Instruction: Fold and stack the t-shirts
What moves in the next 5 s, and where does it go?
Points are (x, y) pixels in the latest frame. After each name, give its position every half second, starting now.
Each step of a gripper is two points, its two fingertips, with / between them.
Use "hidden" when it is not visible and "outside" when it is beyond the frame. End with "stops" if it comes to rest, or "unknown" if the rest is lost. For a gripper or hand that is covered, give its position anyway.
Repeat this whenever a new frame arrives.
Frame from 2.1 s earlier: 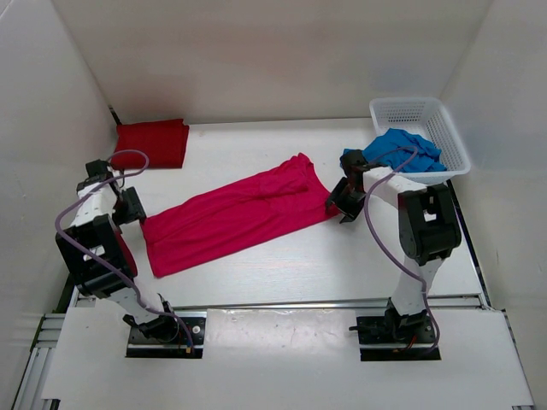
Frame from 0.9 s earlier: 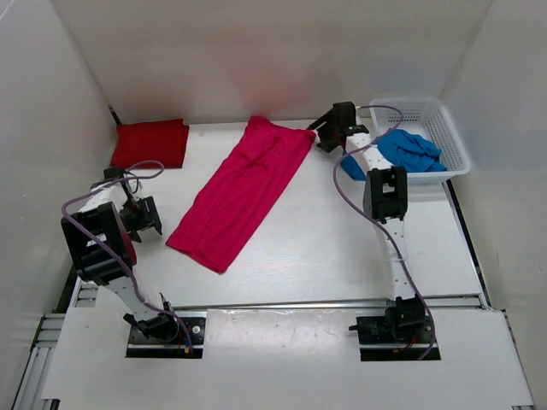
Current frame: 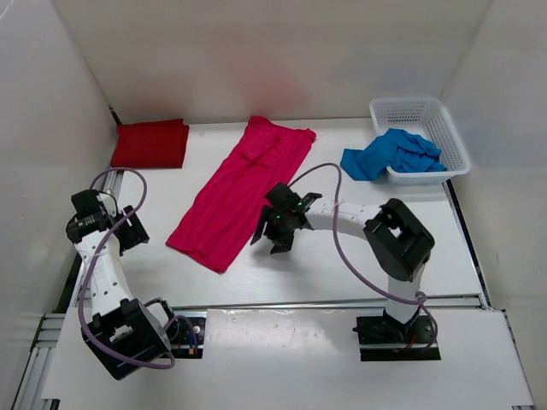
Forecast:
magenta t-shirt: (243, 193) (243, 193) (254, 208) (263, 219) (264, 220) (264, 220) (265, 209) (267, 193) (268, 189) stops
robot's left gripper: (123, 252)/(145, 240) (126, 256)/(149, 243) (133, 250)/(155, 239) (190, 254)/(211, 262) (206, 278)/(223, 290) (222, 287)/(227, 291) (228, 273)/(228, 273) (230, 210)/(230, 210) (234, 201)/(234, 201) (208, 185)/(226, 186) (215, 226)/(232, 228)
robot's right gripper: (252, 243)/(270, 251) (219, 250)/(228, 260) (245, 267)/(245, 267) (283, 288)/(286, 290) (283, 294)/(294, 296) (281, 299)/(287, 299) (285, 282)/(285, 282) (291, 206)/(291, 206) (298, 200)/(298, 200) (298, 193)/(313, 199) (288, 236)/(304, 241)

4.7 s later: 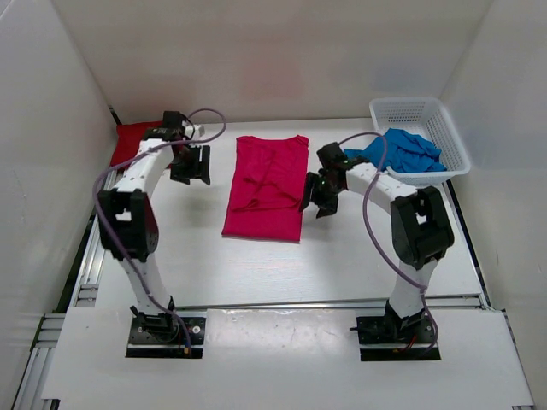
magenta t-shirt: (268, 189) (268, 189) (269, 192) (272, 198) (272, 200) (275, 207) (276, 210) (276, 215) (275, 221) stops
robot's left gripper: (192, 183)/(211, 183) (216, 230)/(229, 231) (224, 248)/(224, 248) (215, 245)/(235, 247) (229, 255)/(229, 255) (212, 261)/(228, 264) (229, 258)/(239, 259) (232, 272)/(232, 272) (236, 229)/(249, 239) (263, 237)/(275, 250) (267, 232)/(272, 237)
robot's right gripper: (299, 211)/(316, 216) (289, 236)/(298, 239) (297, 246)/(297, 246) (298, 251)/(298, 251) (298, 251)/(298, 251) (304, 264)/(304, 264) (305, 264)/(305, 264) (309, 266)/(309, 266) (314, 273)/(314, 273) stops

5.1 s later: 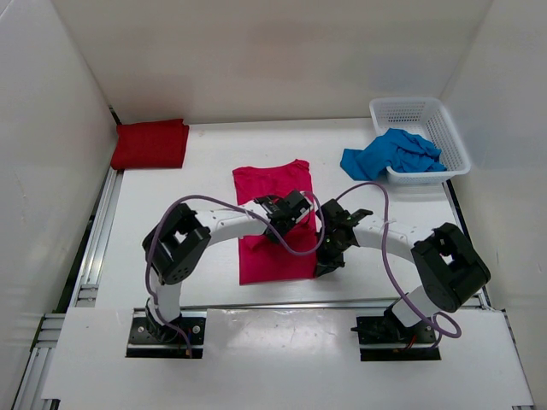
robot's left gripper: (268, 232)/(271, 235) (255, 204)/(267, 212) (254, 201)/(270, 213) (244, 232)/(254, 240) (242, 226)/(242, 226) (226, 212)/(244, 219) (218, 229)/(236, 234) (224, 263)/(242, 269) (228, 274)/(245, 278) (235, 282)/(235, 282) (236, 282)/(236, 282)
robot's right gripper: (315, 275)/(315, 275) (313, 274)/(313, 274) (313, 274)/(313, 274) (313, 274)/(313, 274) (312, 274)/(312, 274) (310, 273)/(314, 274) (306, 225)/(312, 226) (302, 219)/(309, 219) (302, 218)/(307, 218) (303, 219)/(303, 219) (299, 217)/(307, 218)

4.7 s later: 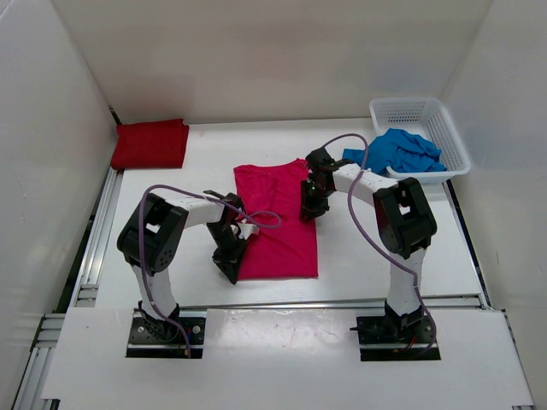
robot's left gripper: (236, 282)/(236, 282) (236, 282)/(236, 282) (235, 281)/(235, 281) (233, 278)/(233, 278) (234, 272)/(234, 272) (234, 272)/(234, 272) (234, 270)/(234, 270) (240, 268)/(240, 268) (246, 272)/(246, 272) (246, 274)/(246, 274) (240, 268)/(246, 271)
robot's right gripper: (301, 218)/(307, 219) (300, 217)/(310, 218) (305, 217)/(315, 218) (311, 207)/(322, 208) (310, 212)/(324, 214) (307, 217)/(320, 218) (301, 220)/(312, 221) (301, 221)/(313, 222) (307, 221)/(309, 221) (309, 216)/(318, 217) (310, 213)/(332, 216)

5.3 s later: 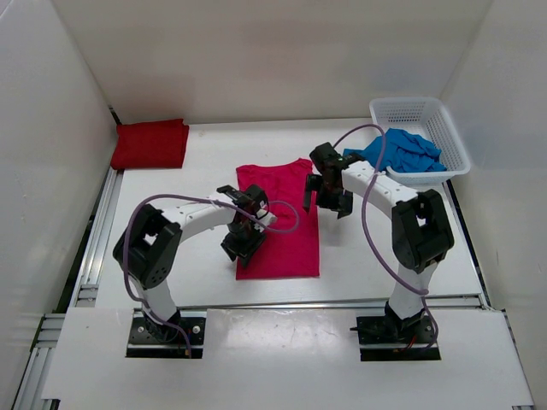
robot's left gripper: (235, 261)/(245, 268) (218, 252)/(234, 264) (218, 240)/(239, 255) (226, 263)/(242, 276) (238, 271)/(238, 271) (234, 269)/(245, 277) (241, 285)/(241, 285) (233, 272)/(246, 278) (242, 276)/(242, 276) (237, 278)/(237, 278) (227, 270)/(227, 270)
robot's right gripper: (310, 213)/(337, 217) (321, 244)/(350, 248) (312, 254)/(341, 257) (305, 270)/(325, 274) (311, 273)/(311, 273) (312, 269)/(312, 269) (312, 269)/(312, 269) (312, 269)/(312, 269) (313, 268)/(313, 268) (313, 270)/(313, 270) (309, 274)/(309, 274)

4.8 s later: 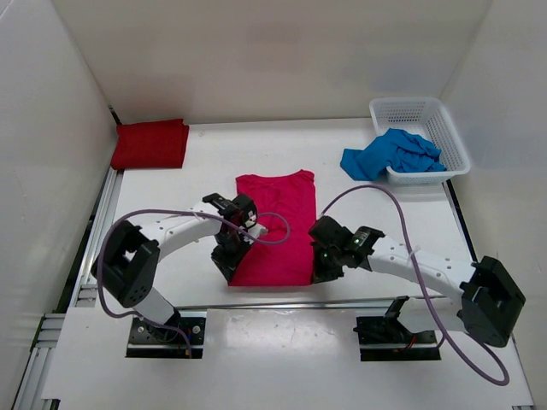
magenta t-shirt: (275, 230) (279, 220) (280, 218) (281, 214) (281, 214) (282, 211) (283, 206) (283, 206) (283, 206) (278, 202) (240, 176)
robot's left gripper: (229, 279)/(229, 279) (229, 244)/(229, 244) (237, 203)/(237, 203) (239, 196)/(239, 196) (225, 175)/(226, 175) (249, 203)/(252, 204) (231, 185)/(252, 188) (227, 204)/(248, 206) (247, 213)/(262, 213) (257, 217)/(257, 217) (207, 173)/(207, 173)
robot's right gripper: (312, 280)/(312, 280) (309, 240)/(309, 240) (314, 198)/(314, 198) (310, 188)/(314, 189) (309, 182)/(310, 182) (295, 194)/(295, 194) (310, 176)/(310, 176) (315, 191)/(332, 198) (312, 210)/(318, 212) (308, 208)/(313, 211) (313, 204)/(319, 207)

